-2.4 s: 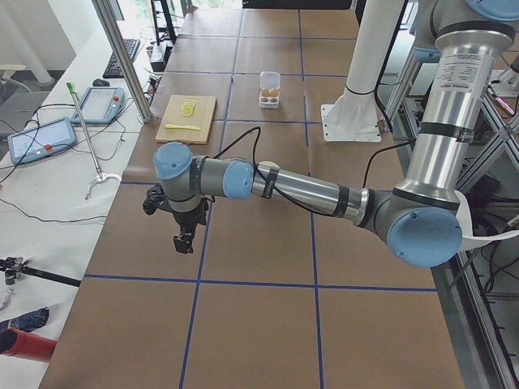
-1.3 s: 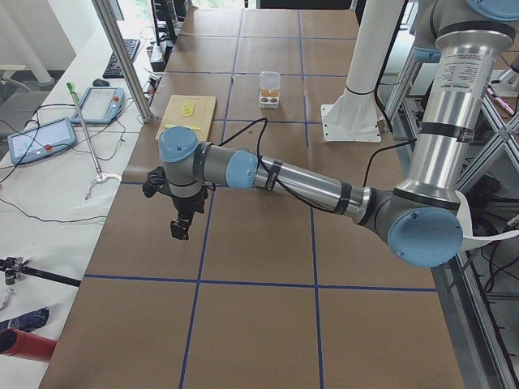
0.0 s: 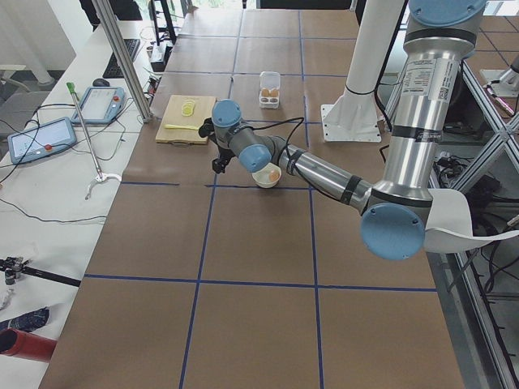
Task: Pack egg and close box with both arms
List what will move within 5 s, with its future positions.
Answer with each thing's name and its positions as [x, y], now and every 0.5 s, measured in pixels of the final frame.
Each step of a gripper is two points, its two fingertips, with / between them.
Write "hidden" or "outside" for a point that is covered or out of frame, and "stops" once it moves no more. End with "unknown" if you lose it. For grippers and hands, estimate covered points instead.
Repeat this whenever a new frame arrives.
brown egg: [274, 175] [274, 175] [274, 175] [274, 175] [274, 175] [274, 175] [275, 175] [276, 174] [276, 174] [275, 174] [268, 160]
robot's left gripper: [223, 171]/[239, 155] [240, 172]/[248, 153] [258, 174]/[261, 156] [263, 178]/[265, 162] [265, 179]/[267, 164] [267, 180]/[269, 166] [270, 182]/[271, 168] [272, 183]/[274, 170] [273, 183]/[275, 172] [273, 183]/[274, 172] [268, 179]/[269, 168]

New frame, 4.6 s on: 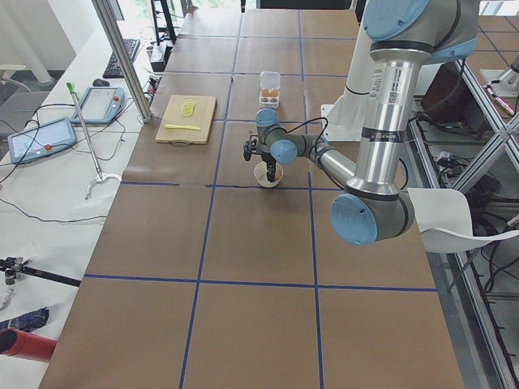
brown egg: [275, 174] [266, 154] [257, 133] [251, 114] [261, 101] [266, 94] [267, 94] [268, 93] [272, 97] hidden hidden
robot's left gripper: [272, 182]/[273, 171] [264, 177]/[265, 166] [248, 151]/[250, 140] [249, 119]/[252, 108] [260, 105]/[264, 95] [268, 99]/[273, 89] [269, 97]/[274, 88] [269, 97]/[273, 88] [268, 99]/[273, 87] [260, 97]/[265, 86] [236, 102]/[244, 91]
robot's right gripper: [244, 14]/[243, 9] [243, 14]/[243, 9] [243, 14]/[243, 9] [244, 14]/[243, 9] [245, 14]/[244, 10] [245, 14]/[245, 10] [246, 14]/[246, 10] [246, 14]/[246, 9] [247, 14]/[246, 9] [247, 14]/[247, 10] [249, 27]/[252, 23]

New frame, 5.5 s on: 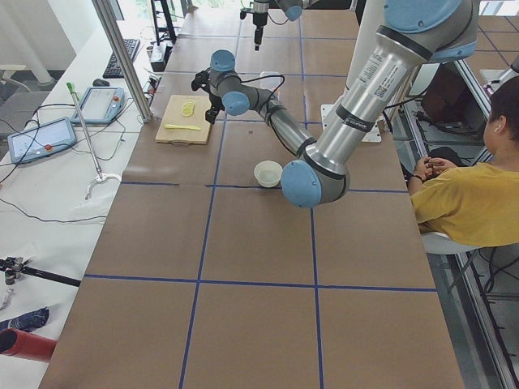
robot's left gripper: [211, 124]/[221, 112] [185, 143]/[197, 130] [181, 142]/[194, 128] [179, 140]/[192, 126] [176, 146]/[190, 131] [156, 177]/[175, 163] [144, 216]/[165, 198] [168, 248]/[184, 224] [182, 255]/[195, 229] [180, 247]/[194, 222] [178, 238]/[193, 214]
robot's right gripper: [257, 52]/[260, 46] [267, 65]/[268, 59] [270, 77]/[272, 71] [267, 77]/[271, 71] [254, 65]/[258, 58] [236, 36]/[238, 30] [233, 10]/[234, 3] [234, 5]/outside [235, 10]/[236, 3] stops

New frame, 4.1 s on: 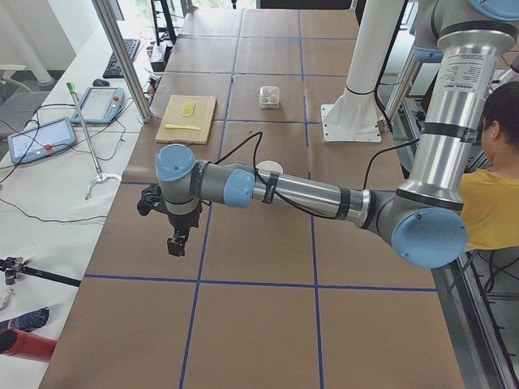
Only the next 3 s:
robot's left gripper: [181, 253]/[195, 228] [180, 246]/[194, 221] [179, 237]/[194, 213] [184, 238]/[199, 214] stops

